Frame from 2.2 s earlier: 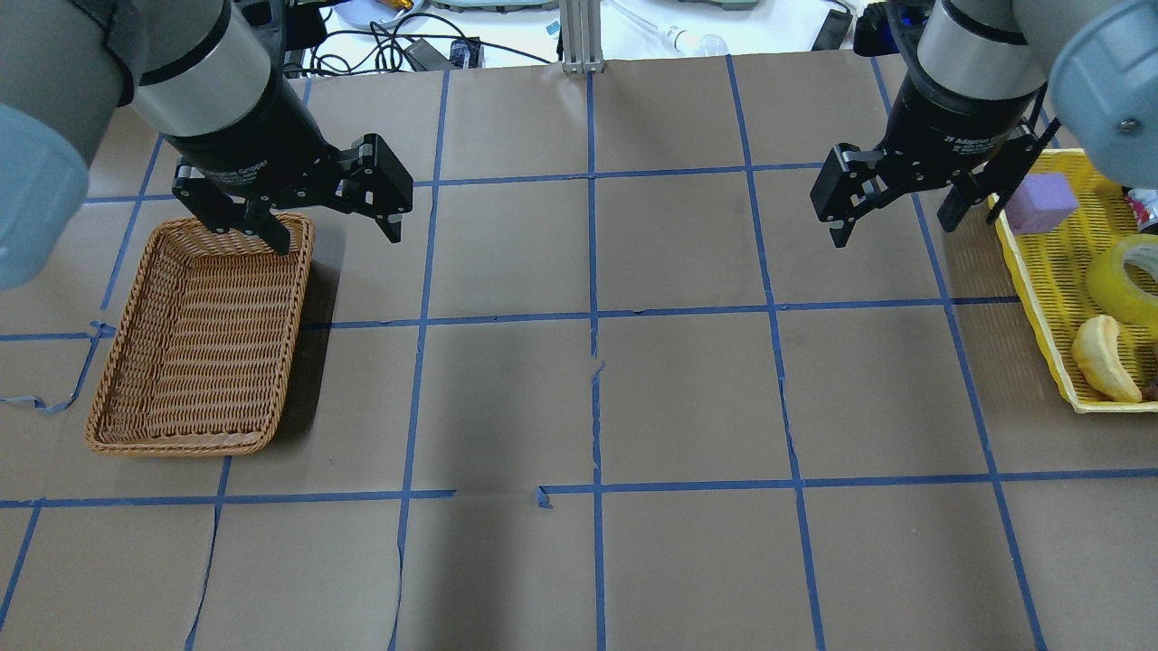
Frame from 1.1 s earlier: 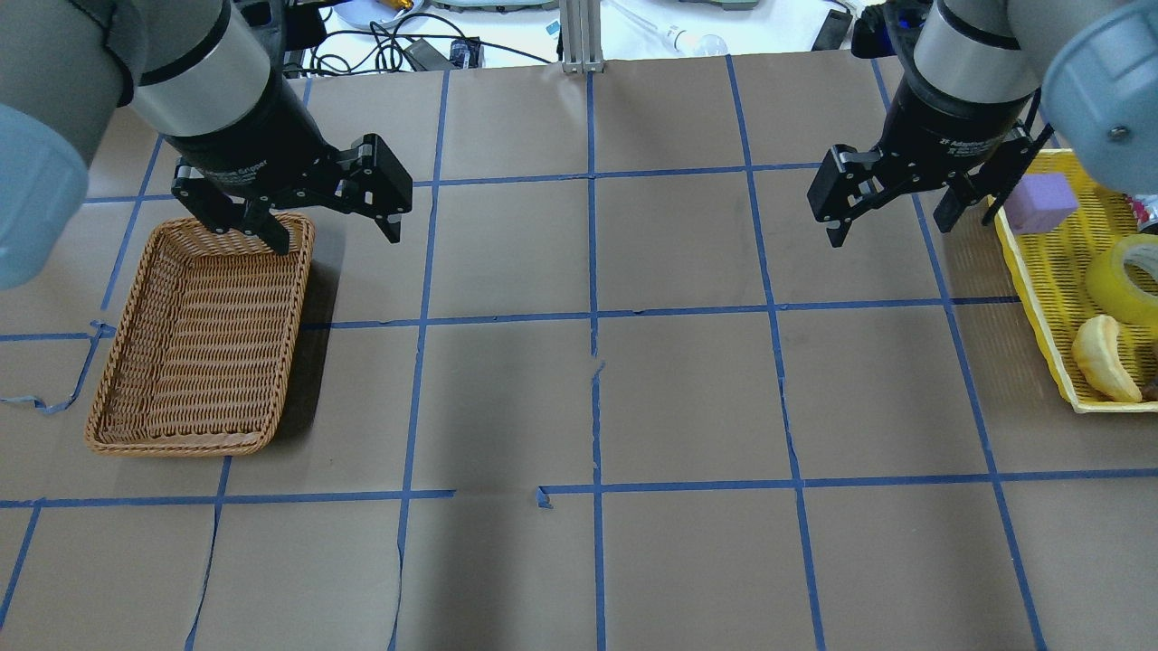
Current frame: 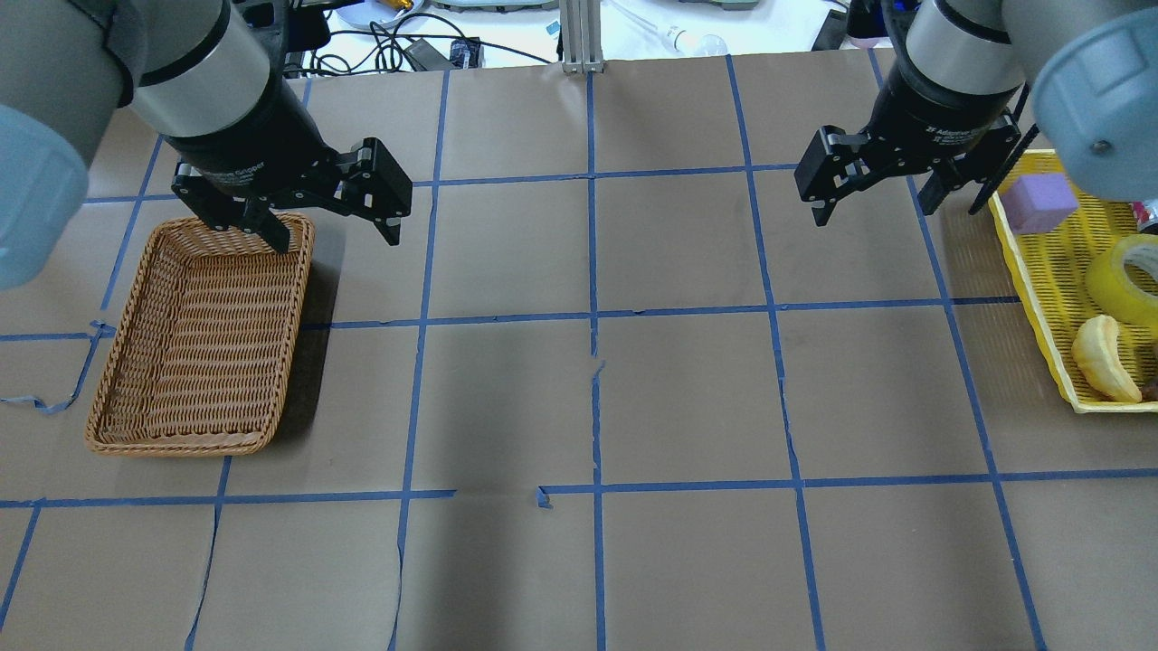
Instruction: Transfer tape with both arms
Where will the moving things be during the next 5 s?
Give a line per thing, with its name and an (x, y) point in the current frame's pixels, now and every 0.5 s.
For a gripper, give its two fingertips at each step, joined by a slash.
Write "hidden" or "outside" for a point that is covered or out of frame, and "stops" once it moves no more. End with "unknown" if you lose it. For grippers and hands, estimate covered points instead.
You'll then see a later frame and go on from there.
yellow tape roll: (1133, 280) (1133, 280) (1133, 280) (1133, 280) (1133, 280) (1133, 280) (1133, 280) (1141, 286) (1077, 264) (984, 232) (813, 245)
robot's left gripper: (291, 244)/(392, 235) (291, 244)/(391, 235) (289, 242)/(390, 233) (289, 242)/(390, 233) (276, 233)/(377, 225) (245, 189)/(345, 177) (258, 201)/(356, 190) stops
robot's right gripper: (821, 217)/(919, 208) (819, 222)/(917, 212) (828, 215)/(924, 204) (948, 191)/(1036, 173) (1092, 217)/outside (1118, 263)/outside (1105, 296)/outside (1114, 304)/(1133, 298) (1127, 269)/(1141, 264) (1010, 223)/(1026, 220) (755, 238)/(772, 237)

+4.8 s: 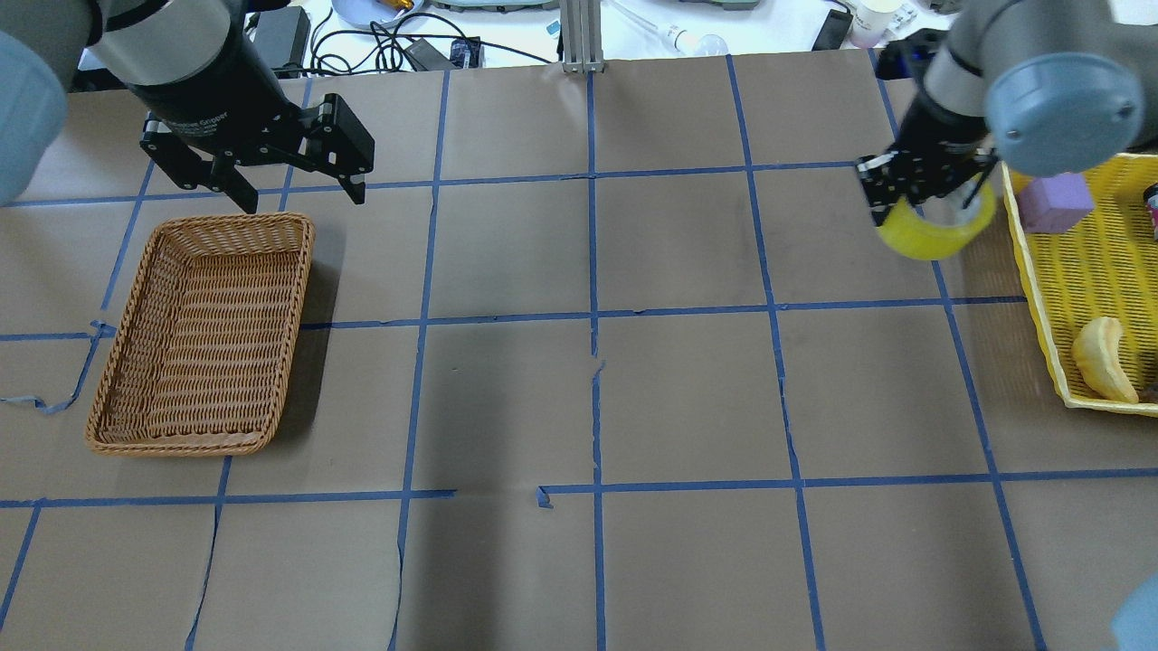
yellow tape roll: (935, 215) (704, 274) (599, 315) (594, 315) (593, 315) (593, 315) (582, 311) (570, 307) (478, 314) (355, 326) (232, 338)
robot's left gripper: (258, 205)/(357, 195) (253, 201)/(351, 190) (253, 209)/(348, 197) (296, 286)/(381, 273) (387, 347)/(456, 326) (511, 351)/(568, 317) (544, 344)/(593, 316) (542, 322)/(556, 317) (452, 276)/(468, 276) (299, 270)/(314, 274) (164, 299)/(179, 304)
robot's right gripper: (874, 220)/(892, 217) (648, 274)/(665, 274) (562, 309)/(577, 309) (530, 304)/(577, 308) (612, 241)/(686, 240) (721, 234)/(805, 226) (771, 234)/(858, 221) (805, 200)/(896, 190) (816, 203)/(913, 192) (817, 207)/(915, 194) (818, 213)/(915, 197)

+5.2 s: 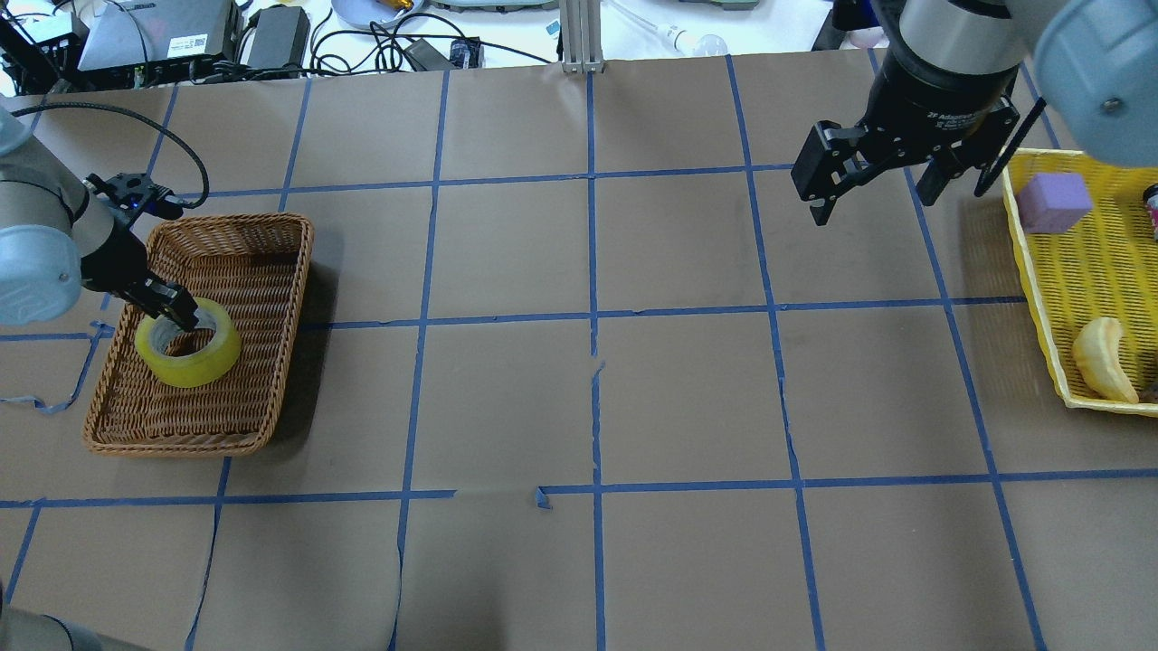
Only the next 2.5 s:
robot's left gripper: (161, 311)/(187, 320) (173, 268)/(236, 285) (245, 171)/(330, 184) (323, 162)/(419, 177) (281, 171)/(384, 177) (266, 187)/(369, 190)

